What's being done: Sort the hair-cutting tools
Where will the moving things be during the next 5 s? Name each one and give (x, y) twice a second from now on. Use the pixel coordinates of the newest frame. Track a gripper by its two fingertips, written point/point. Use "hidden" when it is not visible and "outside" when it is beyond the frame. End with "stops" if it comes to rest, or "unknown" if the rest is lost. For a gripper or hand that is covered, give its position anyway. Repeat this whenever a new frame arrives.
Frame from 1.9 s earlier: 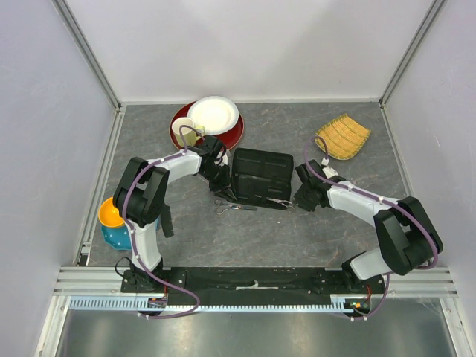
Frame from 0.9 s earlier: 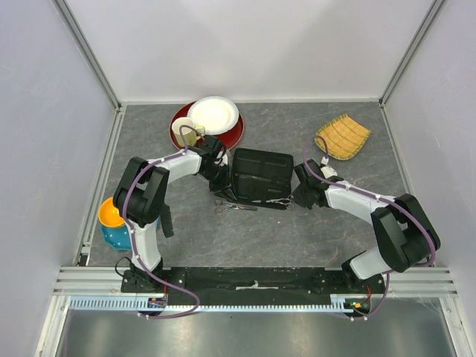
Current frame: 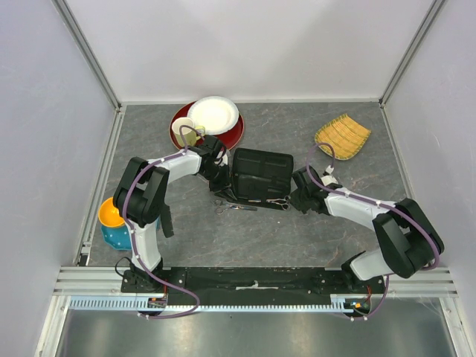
black tool case: (262, 179) (262, 179) (262, 179) (262, 179) (261, 179) (255, 180) (249, 182) (249, 181) (256, 182) (260, 183) (260, 183)
silver hair scissors: (269, 202) (270, 202) (267, 200) (265, 199) (263, 199) (257, 200) (253, 202) (251, 199) (258, 201) (263, 202) (263, 202)
robot's left gripper: (233, 200)/(236, 199) (233, 200)/(236, 199) (233, 200)/(236, 199) (233, 200)/(236, 199) (233, 200)/(240, 198) (222, 198)/(235, 196) (209, 195)/(226, 193) (218, 198)/(230, 196) (224, 200)/(235, 198) (225, 193)/(240, 190) (184, 163)/(199, 155)
robot's right gripper: (290, 201)/(290, 201) (291, 202)/(291, 202) (287, 200)/(287, 200) (283, 198)/(283, 198) (282, 198)/(282, 198) (274, 201)/(274, 201) (272, 201)/(272, 201) (268, 197)/(268, 197) (272, 200)/(277, 205) (271, 173)/(285, 181) (223, 199)/(234, 191)

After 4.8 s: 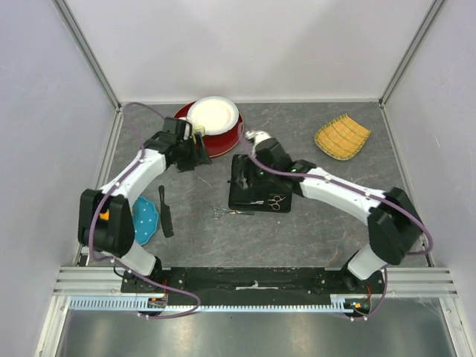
silver thinning shears: (232, 212) (232, 212) (232, 212) (231, 213) (231, 218) (235, 214) (236, 203) (236, 203) (236, 205) (233, 195) (233, 185)
robot's left gripper: (195, 168)/(211, 162) (173, 170)/(188, 162) (172, 174)/(187, 164) (174, 177)/(188, 168) (175, 178)/(189, 168) (198, 183)/(208, 174) (220, 181)/(226, 175) (224, 186)/(228, 182) (228, 186)/(228, 186) (224, 178)/(224, 178) (220, 170)/(220, 170)
robot's right gripper: (238, 181)/(252, 177) (214, 208)/(219, 203) (217, 205)/(219, 202) (222, 210)/(224, 206) (221, 210)/(221, 210) (228, 204)/(228, 204) (228, 189)/(228, 189) (231, 187)/(231, 187) (230, 190)/(230, 190) (241, 177)/(257, 171) (281, 187)/(295, 189)

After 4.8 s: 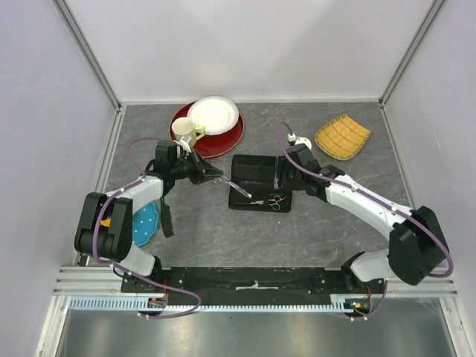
silver thinning shears: (234, 186) (231, 184) (231, 185) (232, 186) (234, 187) (239, 190) (242, 191) (241, 192) (241, 192) (244, 192) (247, 191)
robot's left gripper: (222, 173)/(222, 173) (217, 172)/(217, 172) (219, 173)/(219, 173) (219, 177)/(219, 177) (222, 178)/(222, 178) (227, 180)/(227, 180) (230, 185)/(231, 180) (222, 194)/(228, 184) (223, 197)/(225, 195) (227, 194)/(227, 194) (233, 194)/(233, 194)
robot's right gripper: (275, 182)/(291, 182) (286, 194)/(296, 196) (287, 198)/(291, 198) stops

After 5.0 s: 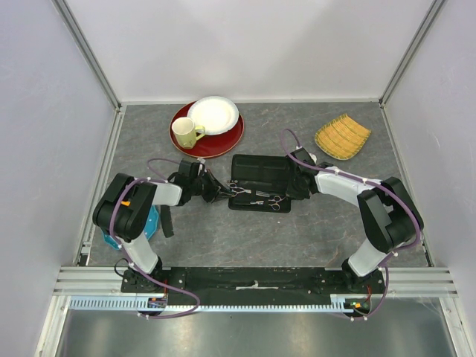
robot's left gripper: (233, 194)/(233, 194) (232, 194)/(232, 194) (230, 193)/(230, 193) (236, 194)/(236, 194) (236, 194)/(236, 194) (234, 197)/(245, 192) (235, 191)/(243, 189) (235, 194)/(243, 192) (238, 197)/(246, 195) (247, 198)/(254, 197) (234, 178)/(249, 177)

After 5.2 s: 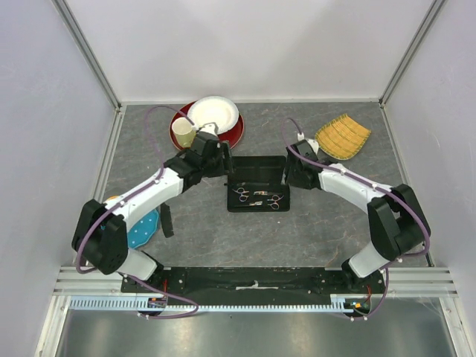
black comb: (165, 212) (165, 212) (166, 212) (171, 211) (183, 208) (187, 208) (189, 208) (196, 208) (197, 209) (198, 212) (207, 211)
robot's left gripper: (218, 168)/(234, 165) (164, 193)/(179, 184) (159, 201)/(172, 191) (166, 202)/(173, 196) (185, 199)/(190, 196) (184, 197)/(193, 194) (189, 197)/(196, 196) (193, 197)/(195, 196) (193, 197)/(195, 196) (195, 199)/(197, 199) (202, 196)/(203, 195)

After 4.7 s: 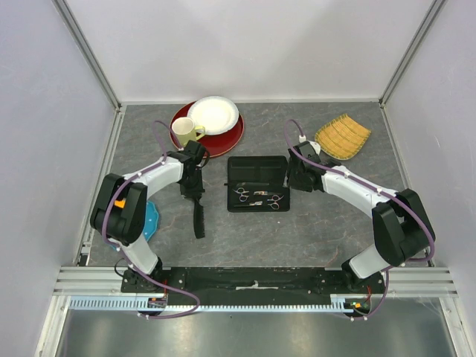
black comb: (199, 213) (213, 210) (226, 206) (232, 203) (237, 200) (240, 197) (245, 183) (247, 181) (235, 156) (222, 98) (211, 51)
robot's left gripper: (196, 200)/(198, 199) (207, 196)/(209, 196) (230, 188)/(232, 188) (237, 186)/(239, 186) (240, 184)/(241, 184) (232, 179)/(244, 180) (238, 168)/(243, 170) (245, 167)/(247, 168) (241, 154)/(241, 154) (212, 77)/(212, 77) (200, 33)/(200, 33)
robot's right gripper: (286, 185)/(298, 187) (272, 181)/(287, 183) (244, 177)/(257, 176) (239, 177)/(250, 176) (238, 174)/(240, 174) (239, 171)/(239, 171) (243, 148)/(243, 148) (239, 151)/(239, 151) (243, 138)/(252, 134) (267, 101)/(277, 98) (256, 62)/(257, 64)

